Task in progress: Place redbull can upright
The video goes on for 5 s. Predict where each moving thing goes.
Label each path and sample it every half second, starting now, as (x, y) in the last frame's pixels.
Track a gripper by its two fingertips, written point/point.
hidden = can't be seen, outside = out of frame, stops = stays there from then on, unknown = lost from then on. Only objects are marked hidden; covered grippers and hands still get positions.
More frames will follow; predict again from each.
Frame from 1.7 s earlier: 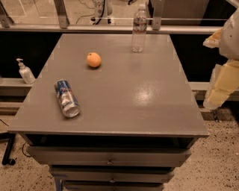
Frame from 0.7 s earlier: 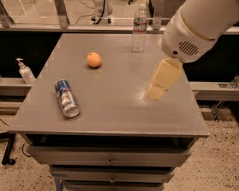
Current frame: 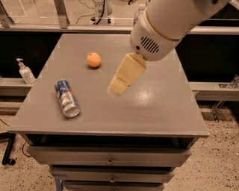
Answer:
blue and silver Red Bull can: (67, 98) (67, 98) (67, 98) (67, 98) (67, 98) (67, 98) (67, 98) (68, 98) (70, 97) (72, 96) (80, 90)
robot gripper with yellow fingers: (111, 94)/(132, 39) (108, 93)/(131, 38) (90, 92)/(117, 43) (67, 93)/(101, 52) (53, 98)/(96, 63) (48, 98)/(93, 66) (43, 98)/(90, 69) (42, 98)/(86, 73) (50, 97)/(83, 78) (59, 97)/(80, 84) (66, 90)/(84, 79)

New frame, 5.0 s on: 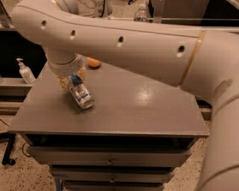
blue and silver Red Bull can: (80, 90) (91, 89) (94, 73) (96, 49) (107, 41) (114, 40) (113, 41) (108, 49) (105, 56) (106, 65) (106, 71)
robot gripper with yellow fingers: (66, 90)/(84, 79) (76, 85)/(92, 77) (80, 65)/(91, 58) (84, 37)/(91, 32) (96, 29)/(101, 25) (103, 29)/(107, 25) (102, 30)/(106, 25) (98, 44)/(103, 33) (96, 53)/(102, 40) (97, 63)/(103, 50) (97, 69)/(104, 56)

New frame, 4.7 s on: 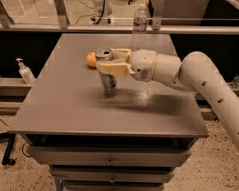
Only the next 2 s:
blue and silver Red Bull can: (106, 69) (106, 73) (106, 77) (107, 80) (107, 80)
robot gripper with yellow fingers: (97, 66)/(103, 53) (97, 71)/(104, 57) (98, 75)/(105, 61) (98, 82)/(106, 62) (99, 91)/(111, 58)

